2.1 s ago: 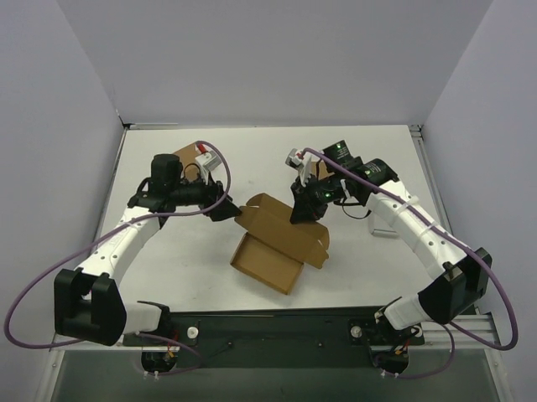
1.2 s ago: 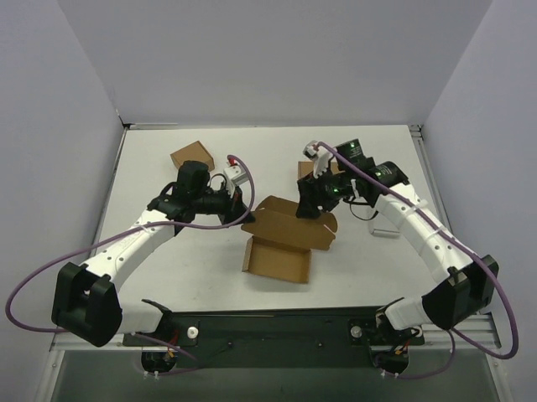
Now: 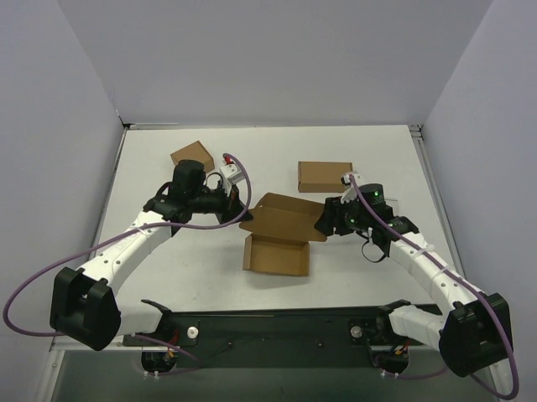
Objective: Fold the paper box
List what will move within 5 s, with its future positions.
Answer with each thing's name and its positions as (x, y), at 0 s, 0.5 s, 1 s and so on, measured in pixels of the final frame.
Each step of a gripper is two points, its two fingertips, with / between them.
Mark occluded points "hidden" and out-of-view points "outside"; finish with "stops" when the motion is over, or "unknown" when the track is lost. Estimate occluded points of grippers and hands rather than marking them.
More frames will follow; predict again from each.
brown cardboard box with hinged lid: (282, 234) (279, 234) (281, 225) (287, 227) (290, 234) (293, 238) (288, 230) (282, 218) (282, 220) (283, 231) (285, 240)
robot's left gripper: (253, 216)/(253, 216) (250, 216)/(250, 216) (254, 207)/(254, 207) (259, 215)/(259, 215) (262, 225)/(262, 225) (265, 229)/(265, 229) (258, 218)/(258, 218) (254, 201)/(254, 201) (255, 209)/(255, 209) (256, 220)/(256, 220) (256, 228)/(256, 228)
robot's right gripper: (316, 225)/(326, 222) (315, 228)/(315, 228) (316, 216)/(316, 216) (317, 218)/(317, 218) (319, 227)/(321, 227) (322, 231)/(323, 231) (314, 219)/(316, 219) (307, 196)/(310, 196) (305, 209)/(309, 209) (301, 222)/(317, 224) (310, 228)/(332, 230)

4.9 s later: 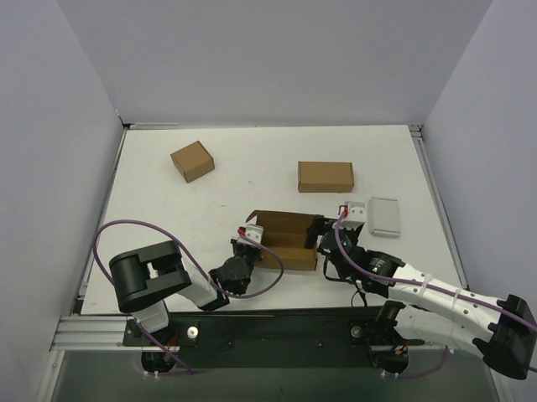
robot's left gripper: (255, 228)/(255, 228) (254, 230)/(254, 230) (255, 232)/(255, 232) (255, 232)/(256, 232) (249, 223)/(268, 232) (243, 224)/(263, 237) (232, 201)/(252, 202) (236, 222)/(255, 215) (233, 216)/(248, 206) (240, 218)/(253, 207) (250, 225)/(264, 214)
robot's right gripper: (309, 229)/(331, 231) (307, 220)/(329, 219) (308, 222)/(323, 217) (318, 220)/(318, 220) (319, 221)/(319, 221) (319, 221)/(319, 221) (320, 225)/(320, 225) (319, 226)/(319, 226) (319, 226)/(319, 226) (319, 226)/(319, 226) (326, 227)/(326, 227)

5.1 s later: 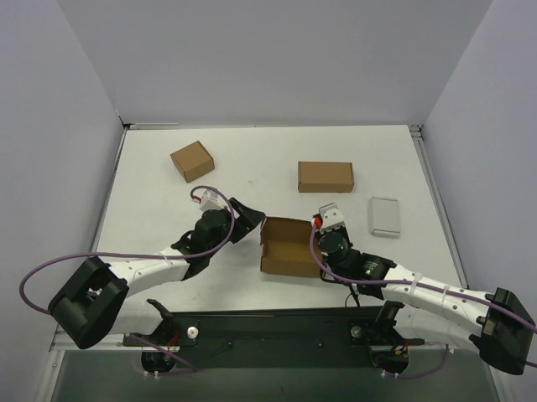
brown cardboard box with hinged lid: (291, 246) (287, 239) (282, 231) (286, 233) (285, 233) (285, 233) (286, 234) (285, 230) (284, 209) (279, 212) (272, 216)
robot's left gripper: (251, 225)/(264, 214) (232, 204)/(245, 194) (239, 203)/(254, 194) (247, 215)/(259, 206) (245, 213)/(258, 204) (225, 201)/(244, 202) (234, 206)/(251, 213) (233, 210)/(250, 223) (235, 210)/(254, 222) (236, 188)/(255, 200) (231, 191)/(250, 202)
robot's right gripper: (326, 227)/(326, 227) (323, 219)/(323, 219) (318, 218)/(318, 218) (319, 218)/(319, 218) (317, 216)/(321, 215) (311, 224)/(334, 217) (313, 226)/(331, 220) (320, 224)/(320, 223) (319, 222)/(319, 222) (313, 224)/(313, 224) (309, 228)/(309, 228)

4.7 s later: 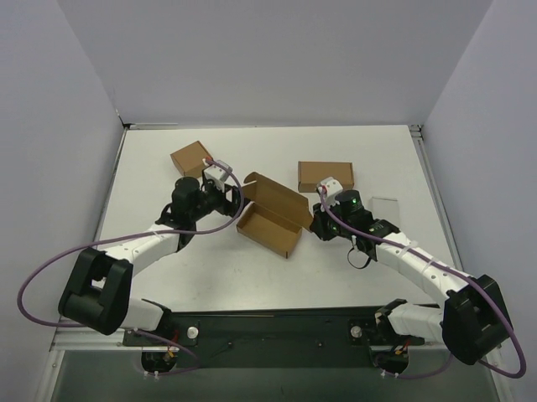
brown cardboard box with hinged lid: (274, 214) (271, 218) (283, 218) (291, 220) (289, 219) (291, 228) (292, 240) (290, 252) (288, 254) (287, 255) (286, 261)
robot's left gripper: (231, 187)/(250, 199) (232, 189)/(250, 200) (248, 194)/(251, 195) (265, 203)/(265, 203) (266, 205)/(266, 205) (271, 214)/(271, 214) (268, 220)/(268, 220) (265, 232)/(265, 232) (264, 240)/(264, 240) (261, 244)/(261, 244) (261, 247)/(261, 247)
robot's right gripper: (311, 226)/(311, 226) (309, 228)/(309, 228) (313, 225)/(313, 225) (318, 222)/(318, 222) (314, 222)/(314, 222) (296, 223)/(296, 223) (297, 223)/(308, 221) (301, 235)/(321, 229) (298, 247)/(315, 238) (294, 253)/(311, 241) (291, 253)/(310, 237)

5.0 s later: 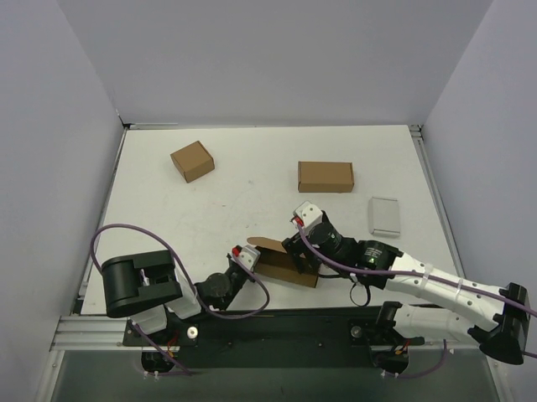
brown cardboard box with hinged lid: (286, 261) (289, 264) (291, 267) (292, 272) (293, 276) (293, 276) (293, 276) (293, 277) (291, 280) stops
robot's left gripper: (261, 247)/(261, 247) (262, 253)/(262, 253) (263, 260)/(263, 260) (263, 260)/(266, 263) (255, 261)/(268, 273) (249, 267)/(262, 283) (254, 233)/(272, 240) (258, 249)/(275, 253) (261, 254)/(273, 257) (257, 264)/(267, 267) (256, 262)/(267, 265)
robot's right gripper: (291, 253)/(309, 237) (288, 253)/(308, 241) (286, 245)/(308, 237) (292, 258)/(312, 254) (294, 260)/(314, 257) (295, 260)/(315, 257) (297, 259)/(317, 257) (298, 260)/(318, 257) (298, 260)/(318, 257) (297, 261)/(318, 258) (298, 274)/(319, 265)

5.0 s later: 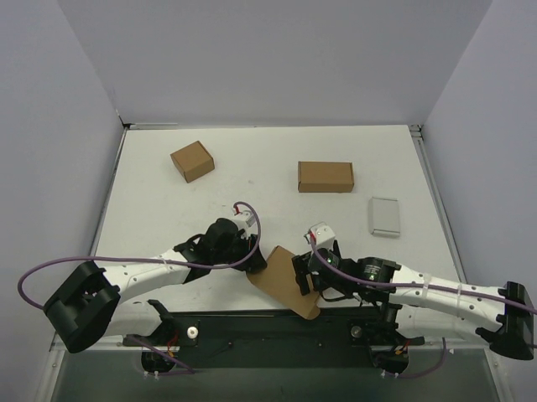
brown cardboard box with hinged lid: (287, 281) (288, 280) (286, 280) (286, 281) (289, 274) (293, 266) stops
robot's left gripper: (256, 261)/(267, 264) (255, 260)/(266, 264) (251, 254)/(267, 259) (241, 233)/(261, 239) (207, 205)/(227, 207) (207, 210)/(227, 213) (224, 218)/(240, 227) (238, 241)/(252, 257) (252, 243)/(262, 261) (258, 252)/(264, 265) (263, 259)/(264, 261)
robot's right gripper: (298, 279)/(318, 269) (297, 286)/(314, 275) (291, 284)/(314, 268) (291, 291)/(313, 270) (286, 290)/(304, 265) (294, 279)/(307, 260) (296, 273)/(305, 260) (294, 275)/(302, 263) stops

